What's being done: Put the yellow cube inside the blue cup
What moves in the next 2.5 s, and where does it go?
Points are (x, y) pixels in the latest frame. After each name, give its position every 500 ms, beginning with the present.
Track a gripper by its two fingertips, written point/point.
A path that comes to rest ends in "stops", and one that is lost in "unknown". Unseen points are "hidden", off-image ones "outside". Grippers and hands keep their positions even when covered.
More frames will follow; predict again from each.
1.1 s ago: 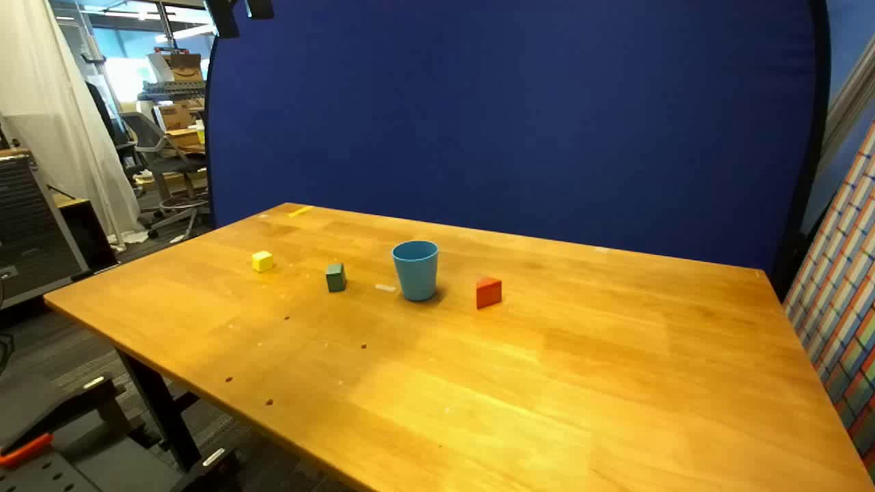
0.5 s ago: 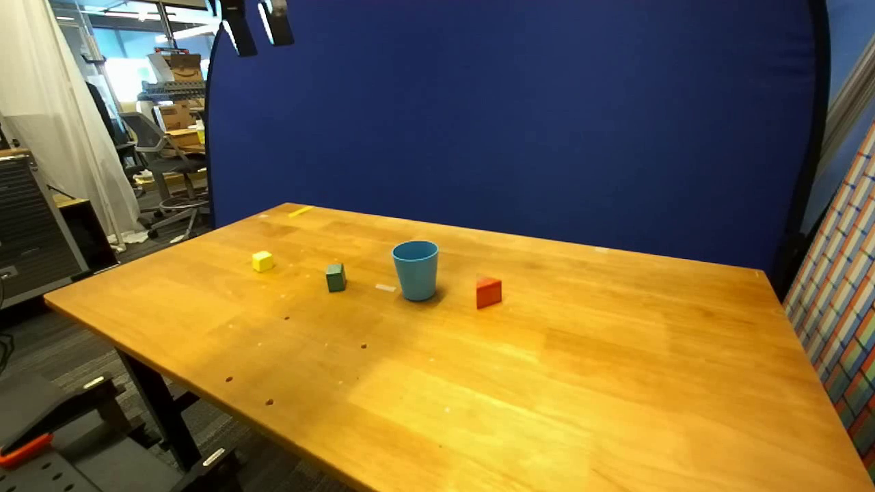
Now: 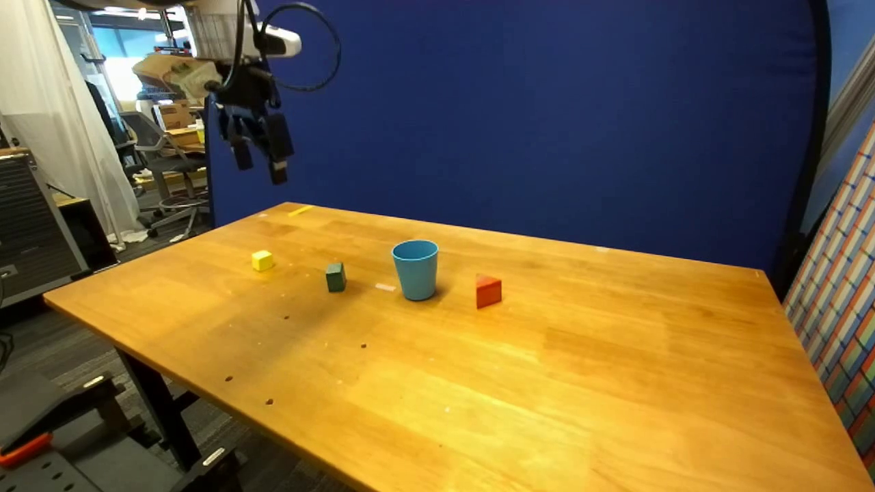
yellow cube: (262, 261) (262, 261) (262, 261) (278, 252) (323, 224) (368, 196)
gripper: (281, 183)/(248, 170) (264, 241)/(230, 229) (271, 257)/(236, 249) (275, 267)/(255, 265) (312, 245)/(296, 244) (383, 190)/(369, 192)

